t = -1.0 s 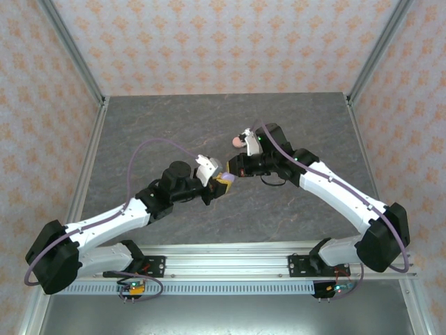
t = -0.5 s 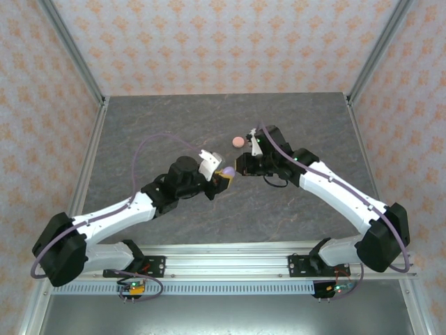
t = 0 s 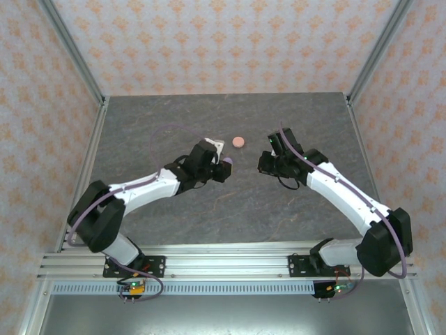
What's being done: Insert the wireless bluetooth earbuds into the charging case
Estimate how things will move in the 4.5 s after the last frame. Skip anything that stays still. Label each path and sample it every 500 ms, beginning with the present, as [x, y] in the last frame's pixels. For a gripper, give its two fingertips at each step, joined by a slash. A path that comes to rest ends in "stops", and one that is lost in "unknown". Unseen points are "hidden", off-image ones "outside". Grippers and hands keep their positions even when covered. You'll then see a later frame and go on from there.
purple round charging case: [226, 163] hidden hidden [237, 174] stops
robot's left gripper: [226, 167]/[229, 168] [234, 172]/[238, 172] [237, 176]/[240, 175] [231, 175]/[244, 174] [218, 162]/[235, 163] [181, 152]/[200, 152] [147, 150]/[168, 150] [125, 153]/[151, 150] [127, 157]/[153, 154] [138, 155]/[163, 154]
robot's right gripper: [262, 165]/[265, 166] [262, 166]/[265, 167] [262, 167]/[265, 167] [262, 166]/[267, 167] [273, 163]/[280, 164] [299, 149]/[309, 151] [314, 147]/[327, 151] [315, 147]/[334, 155] [318, 153]/[337, 162] [311, 151]/[330, 158]

